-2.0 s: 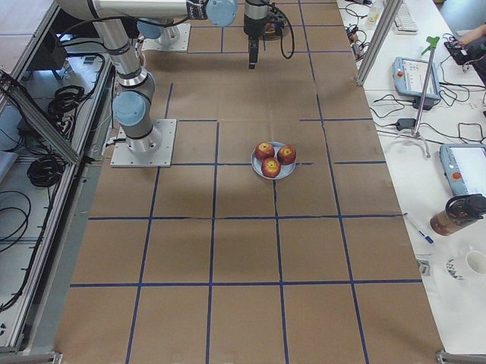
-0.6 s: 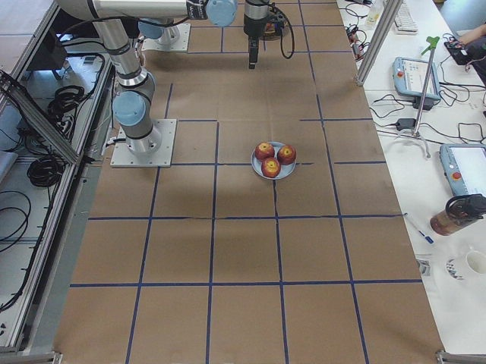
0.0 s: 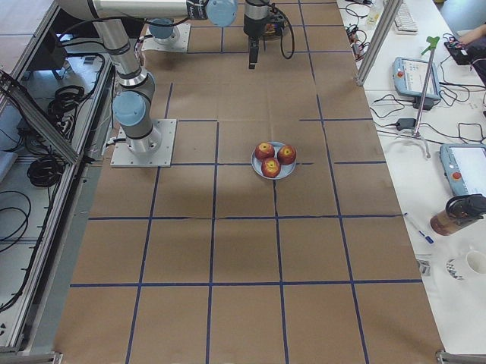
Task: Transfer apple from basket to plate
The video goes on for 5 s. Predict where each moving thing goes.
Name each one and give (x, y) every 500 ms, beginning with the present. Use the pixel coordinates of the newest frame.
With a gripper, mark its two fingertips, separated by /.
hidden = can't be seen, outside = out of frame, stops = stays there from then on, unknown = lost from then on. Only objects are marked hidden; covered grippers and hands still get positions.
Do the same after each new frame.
red-yellow apple: hidden hidden hidden hidden hidden hidden hidden (273, 32) (273, 46) (272, 63) (272, 77)
robot's left gripper: outside outside/(259, 7) (270, 8)/(263, 15) (273, 16)/(266, 23) (271, 20)/(265, 27) (270, 22)/(266, 26) (273, 18)/(270, 22) (274, 27)/(271, 33) (272, 52)/(271, 58) (274, 70)/(274, 76) (274, 75)/(274, 82)

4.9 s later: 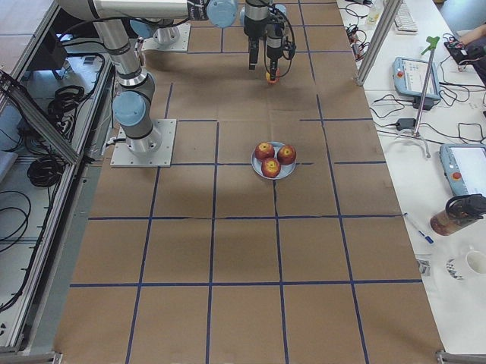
robot's left gripper: (274, 75)/(274, 81) (274, 76)/(273, 83) (274, 72)/(273, 82) (278, 49)/(277, 60) (270, 5)/(267, 14) outside outside outside stops
robot's right gripper: (252, 54)/(252, 69) (252, 54)/(252, 69) (252, 54)/(252, 69) (252, 54)/(252, 69) (254, 54)/(253, 69) (261, 47)/(261, 61) (270, 41)/(269, 54) (275, 51)/(275, 63) (277, 66)/(277, 77) (275, 72)/(276, 83) (274, 74)/(275, 84)

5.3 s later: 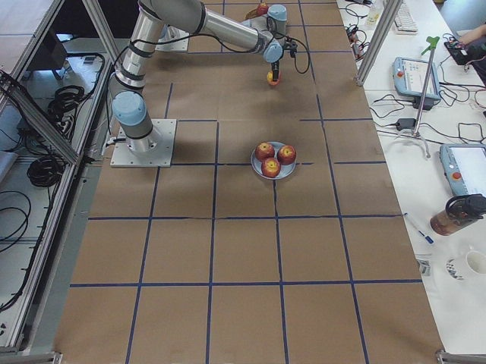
red-yellow apple: (273, 78) (278, 68) (281, 69) (282, 98) (282, 126) (280, 135) (277, 142) (274, 149) stops
robot's right gripper: (275, 76)/(275, 83) (280, 63)/(280, 70) (283, 61)/(284, 68) (288, 85)/(291, 93) (282, 122)/(286, 132) (275, 140)/(279, 151) (271, 144)/(275, 154) (272, 143)/(276, 155) (279, 135)/(286, 152) (284, 107)/(292, 124) (267, 67)/(272, 83)

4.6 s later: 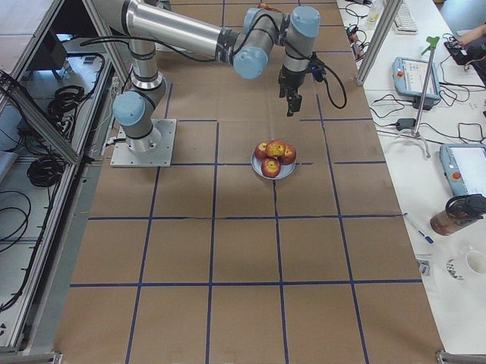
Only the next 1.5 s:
robot's right gripper: (282, 97)/(289, 115) (264, 61)/(267, 77) (253, 52)/(254, 67) (252, 52)/(253, 67)

